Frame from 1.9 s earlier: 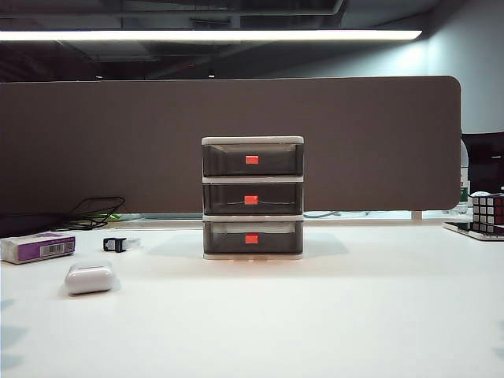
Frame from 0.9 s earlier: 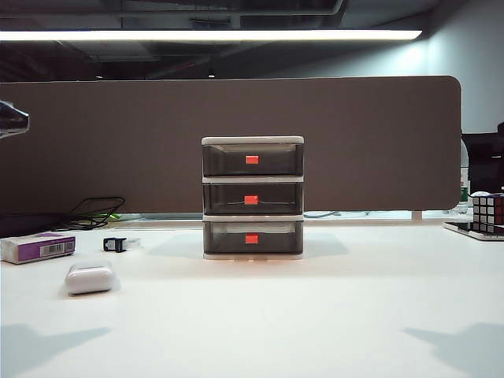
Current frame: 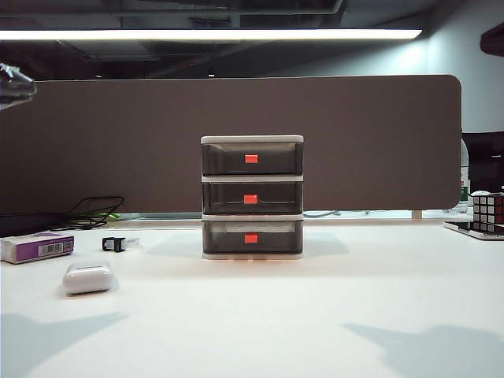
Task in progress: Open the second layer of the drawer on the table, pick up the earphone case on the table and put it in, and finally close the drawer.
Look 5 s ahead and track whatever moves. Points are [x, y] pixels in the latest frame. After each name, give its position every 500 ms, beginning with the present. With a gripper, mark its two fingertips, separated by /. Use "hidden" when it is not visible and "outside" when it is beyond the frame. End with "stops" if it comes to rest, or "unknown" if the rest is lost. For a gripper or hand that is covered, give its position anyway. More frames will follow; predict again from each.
robot's left gripper: [30, 101]/[34, 94] [104, 147]/[109, 142] [141, 134]/[154, 128] [231, 205]/[264, 203] [239, 194]/[273, 193] [237, 211]/[270, 210] [232, 200]/[265, 198] [238, 200]/[270, 198] [248, 201]/[252, 201] [249, 201]/[252, 201] [260, 201]/[264, 201]
robot's right gripper: [480, 51]/[480, 51] [412, 42]/[412, 42] [327, 44]/[327, 44] [291, 77]/[291, 77] [274, 104]/[274, 104] [251, 120]/[251, 120] [251, 122]/[251, 122] [251, 123]/[251, 123] [251, 124]/[251, 124] [259, 138]/[259, 138] [259, 138]/[259, 138]

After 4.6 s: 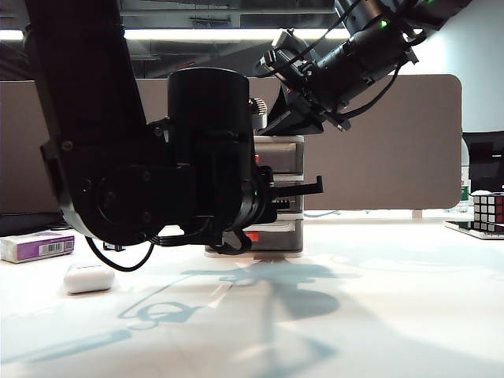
translucent second drawer with red handle: [254, 198] [258, 199] [263, 200] hidden hidden [284, 202] stops
robot's left gripper: [249, 201]/[253, 201] [261, 202]/[265, 202] [270, 202]/[274, 202] [312, 209]/[317, 209] [317, 207]/[327, 207] [295, 191]/[357, 195] [171, 119]/[213, 117] [65, 171]/[114, 176] [63, 232]/[85, 251] [90, 239]/[105, 265] [85, 238]/[95, 252]
robot's right gripper: [259, 138]/[259, 138] [259, 138]/[259, 138] [249, 139]/[249, 139] [249, 139]/[249, 139] [248, 139]/[248, 139] [248, 139]/[248, 139] [248, 139]/[248, 139] stops

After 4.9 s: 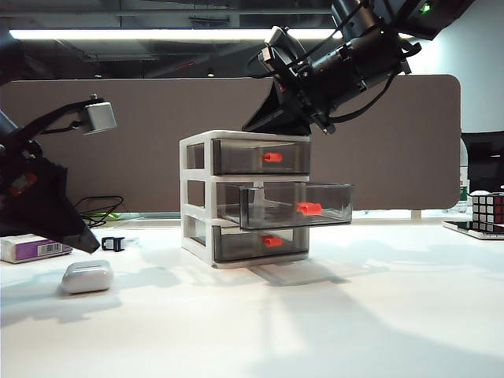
white earphone case: [89, 278] [89, 278] [89, 278] [89, 278] [89, 278] [90, 276] [165, 172] [229, 119] [258, 123] [283, 173] [292, 198]
robot's left gripper: [82, 237]/[92, 253] [81, 271]/[88, 285] [87, 277]/[92, 294] [90, 273]/[96, 289] [100, 279]/[107, 296] [100, 281]/[104, 293] [161, 174]/[168, 182] [243, 106]/[262, 111] [268, 122]/[292, 126] [264, 119]/[293, 126] [291, 137]/[310, 137]

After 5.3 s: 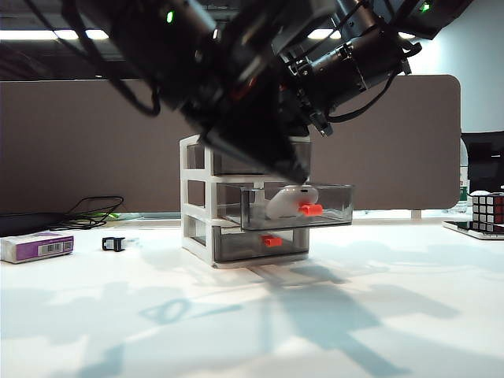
white earphone case: [292, 202] [292, 202] [273, 198] [264, 196] [256, 195] stops
translucent second drawer with red handle: [285, 206] [285, 206] [266, 202] [257, 199] [251, 198] [255, 198] stops
white three-tier drawer cabinet: [245, 199] [245, 199] [246, 199] [246, 199] [248, 199] [254, 198] stops
robot's left gripper: [299, 183]/[302, 183] [290, 220]/[293, 220] [266, 198]/[269, 199] [255, 196]/[258, 197] [239, 190]/[242, 191] [216, 193]/[219, 194] [205, 60]/[207, 61] [82, 26]/[85, 26] outside outside outside
robot's right gripper: [242, 139]/[242, 139] [242, 139]/[242, 139] [242, 139]/[242, 139] [243, 140]/[243, 140] [242, 139]/[242, 139] [241, 141]/[241, 141] [249, 127]/[249, 127] [301, 24]/[301, 24] [382, 109]/[382, 109] [445, 172]/[445, 172] [492, 166]/[492, 166]

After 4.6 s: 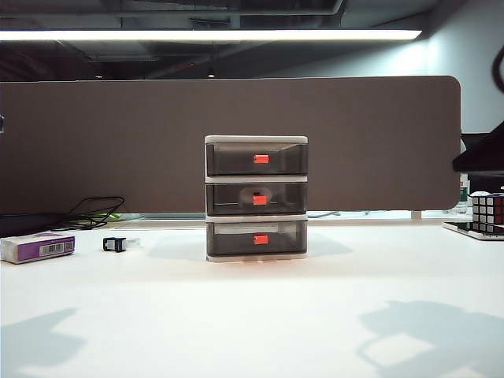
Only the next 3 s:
robot's right gripper: [455, 171]/[455, 171] [502, 175]/[502, 175] outside outside outside outside outside

